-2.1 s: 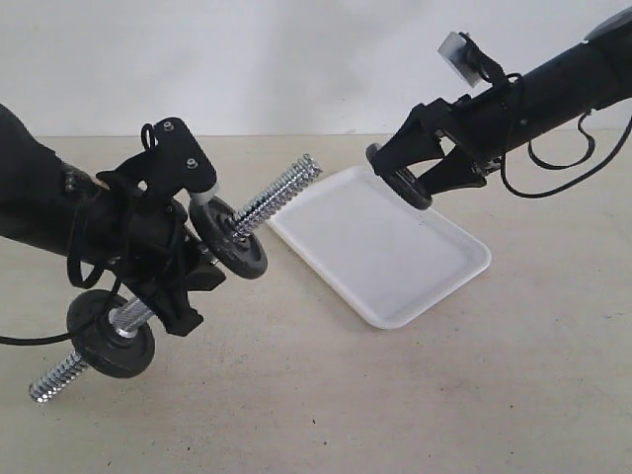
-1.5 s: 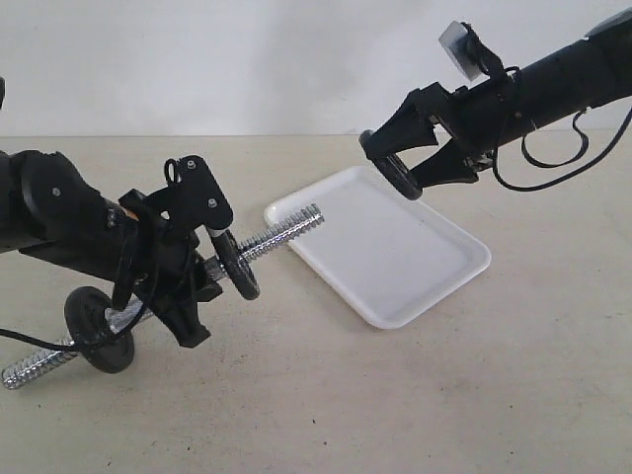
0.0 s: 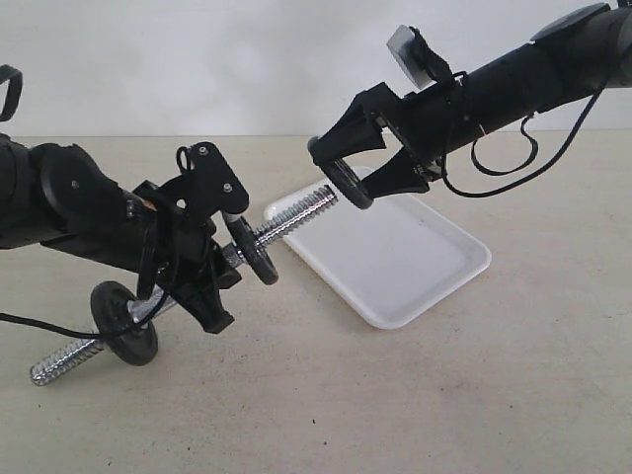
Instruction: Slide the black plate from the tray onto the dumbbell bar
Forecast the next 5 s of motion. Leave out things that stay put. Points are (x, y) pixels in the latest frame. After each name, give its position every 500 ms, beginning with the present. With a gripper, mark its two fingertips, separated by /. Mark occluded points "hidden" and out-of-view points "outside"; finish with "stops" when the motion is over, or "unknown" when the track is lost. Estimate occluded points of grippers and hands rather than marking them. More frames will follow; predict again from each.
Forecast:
black weight plate: (341, 174) (340, 174) (334, 171) (332, 166) (330, 160) (329, 154) (331, 149) (331, 145) (332, 135) (334, 128) (334, 123)
chrome dumbbell bar with plates: (186, 285) (192, 276) (197, 270) (199, 266) (200, 262) (201, 259) (204, 258) (206, 255) (209, 249) (211, 246) (214, 242)
robot's left gripper: (229, 253)/(239, 271) (234, 239)/(246, 256) (239, 235)/(251, 252) (237, 235)/(249, 252) (236, 231)/(249, 247) (242, 227)/(255, 243) (246, 226)/(259, 241) (246, 226)/(259, 242) (247, 219)/(260, 235) (249, 216)/(263, 232) (250, 211)/(264, 226)
robot's right gripper: (318, 152)/(356, 184) (317, 151)/(355, 184) (314, 147)/(352, 183) (298, 154)/(339, 185) (297, 143)/(340, 173) (298, 134)/(343, 166) (298, 129)/(343, 161) (298, 128)/(344, 162) (298, 109)/(345, 144) (300, 103)/(349, 138) (300, 97)/(349, 133)

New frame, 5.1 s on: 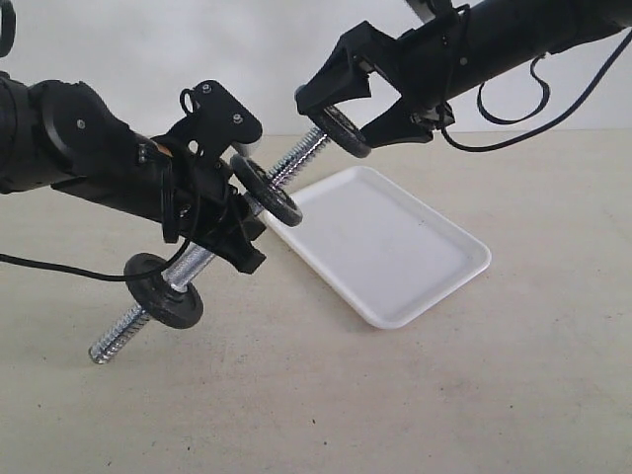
black weight plate: (334, 122) (327, 141) (320, 174) (304, 184) (272, 208) (255, 235) (242, 219) (230, 205) (233, 216) (233, 223) (231, 218)
chrome dumbbell bar with plates: (214, 241) (224, 240) (240, 239) (230, 242) (201, 268) (183, 298) (181, 287) (179, 276) (184, 281) (183, 284) (184, 279)
robot's left gripper: (251, 211)/(265, 227) (272, 206)/(285, 222) (277, 210)/(290, 227) (272, 208)/(285, 225) (247, 246)/(260, 261) (207, 238)/(222, 248) (203, 202)/(221, 208) (211, 232)/(229, 235) (215, 251)/(233, 253) (213, 248)/(231, 250) (196, 210)/(238, 212)
robot's right gripper: (296, 98)/(346, 132) (268, 151)/(322, 164) (277, 177)/(331, 175) (273, 161)/(334, 166) (304, 52)/(356, 98) (321, 50)/(371, 94) stops

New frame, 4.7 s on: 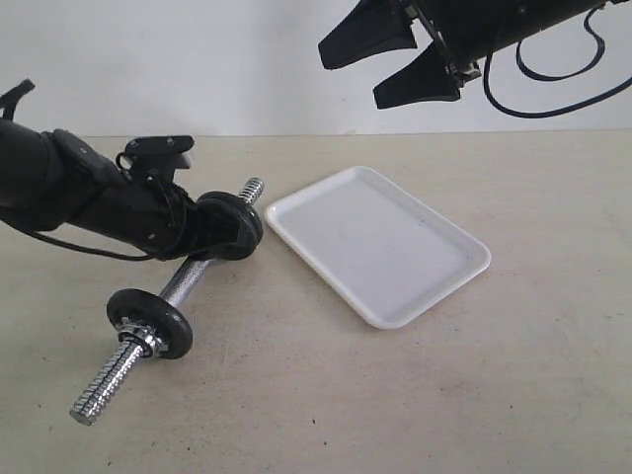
robot's left gripper: (209, 240)/(233, 242) (196, 210)/(238, 212) (188, 128)/(233, 135) outside outside outside outside outside outside outside outside
robot's right gripper: (322, 52)/(371, 93) (322, 52)/(371, 93) (327, 64)/(371, 83) outside outside outside outside outside outside outside outside

